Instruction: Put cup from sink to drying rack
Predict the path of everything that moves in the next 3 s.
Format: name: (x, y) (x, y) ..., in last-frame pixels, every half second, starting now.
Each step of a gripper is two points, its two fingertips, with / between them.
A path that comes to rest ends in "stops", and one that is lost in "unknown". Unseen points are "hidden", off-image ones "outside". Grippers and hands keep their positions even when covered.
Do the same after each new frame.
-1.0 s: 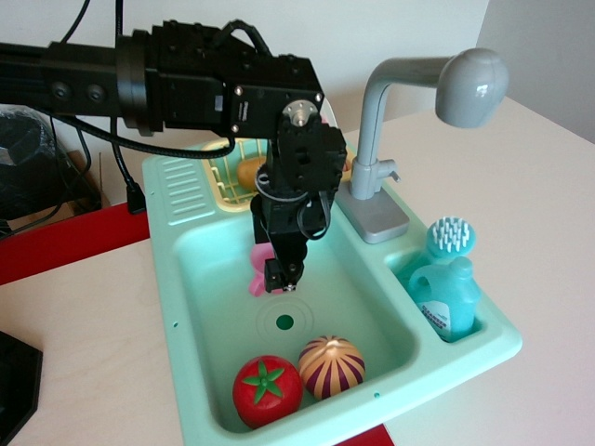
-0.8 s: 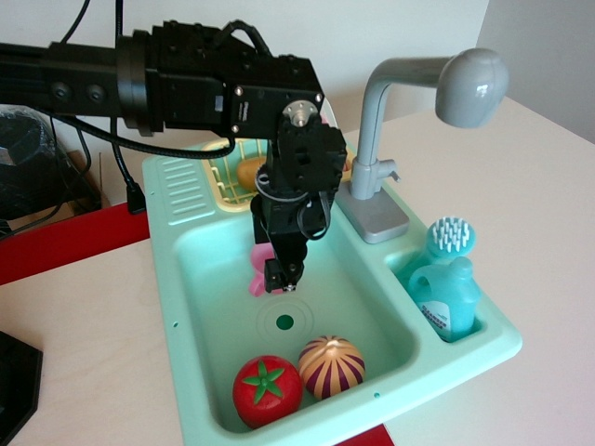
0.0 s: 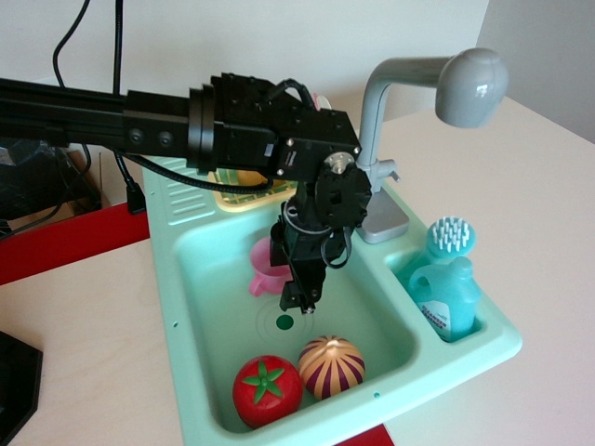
pink plastic cup: (271, 267) (270, 266) (268, 266) (255, 211) (241, 150) (245, 168) (251, 189)
black robot gripper: (285, 308)/(275, 264) (279, 304)/(273, 274) (271, 299)/(267, 277) (261, 242)/(255, 218) (250, 176)/(243, 152) (251, 184)/(244, 158) (255, 190)/(247, 161)

